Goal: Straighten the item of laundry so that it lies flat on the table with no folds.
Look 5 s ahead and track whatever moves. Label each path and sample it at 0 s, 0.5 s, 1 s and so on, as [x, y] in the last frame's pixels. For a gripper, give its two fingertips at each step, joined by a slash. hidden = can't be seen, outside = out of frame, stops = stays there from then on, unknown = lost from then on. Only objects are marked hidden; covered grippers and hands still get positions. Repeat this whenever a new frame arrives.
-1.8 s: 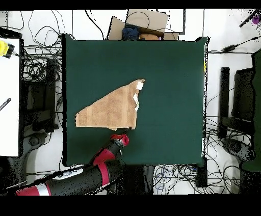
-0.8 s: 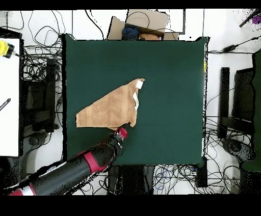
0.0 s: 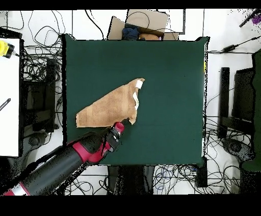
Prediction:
gripper: [129, 119]/[129, 119] [127, 116]/[127, 116] [127, 113]/[127, 113] [126, 109]/[126, 109] [125, 108]/[125, 108] [125, 108]/[125, 108] [123, 109]/[123, 109] [123, 108]/[123, 108] [121, 106]/[121, 106] [121, 106]/[121, 106] [119, 104]/[119, 104]

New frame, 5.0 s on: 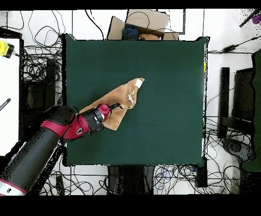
gripper: [119, 104]/[119, 104] [117, 101]/[117, 101] [115, 99]/[115, 99] [116, 99]/[116, 99] [116, 100]/[116, 100] [115, 98]/[115, 98] [112, 96]/[112, 96] [111, 94]/[111, 94] [109, 94]/[109, 94] [105, 96]/[105, 96] [102, 97]/[102, 97]

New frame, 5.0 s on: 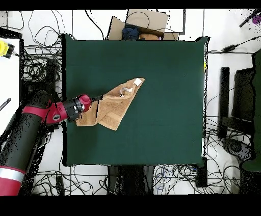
gripper: [102, 97]/[102, 97] [101, 97]/[101, 97] [103, 96]/[103, 96] [107, 94]/[107, 94] [105, 94]/[105, 94] [103, 96]/[103, 96] [102, 97]/[102, 97] [102, 95]/[102, 95] [104, 94]/[104, 94] [104, 93]/[104, 93] [102, 94]/[102, 94]

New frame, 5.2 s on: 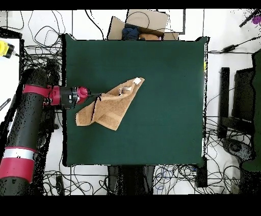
gripper: [100, 95]/[100, 95] [98, 93]/[98, 93] [96, 91]/[96, 91] [98, 91]/[98, 91] [96, 91]/[96, 91] [97, 94]/[97, 94] [100, 95]/[100, 95] [102, 92]/[102, 92] [98, 91]/[98, 91] [96, 90]/[96, 90] [99, 90]/[99, 90]

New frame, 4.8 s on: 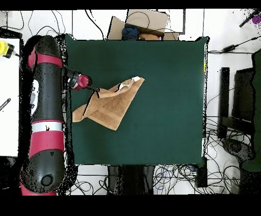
gripper: [98, 90]/[98, 90] [98, 90]/[98, 90] [96, 89]/[96, 89] [99, 89]/[99, 89] [103, 89]/[103, 89] [104, 89]/[104, 89] [105, 91]/[105, 91] [103, 93]/[103, 93] stops

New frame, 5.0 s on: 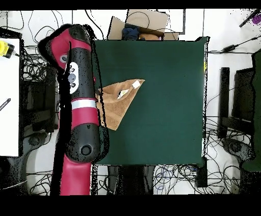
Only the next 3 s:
gripper: [101, 94]/[101, 94] [98, 97]/[98, 97] [94, 98]/[94, 98] [94, 98]/[94, 98] [97, 97]/[97, 97] [101, 92]/[101, 92] [102, 90]/[102, 90]

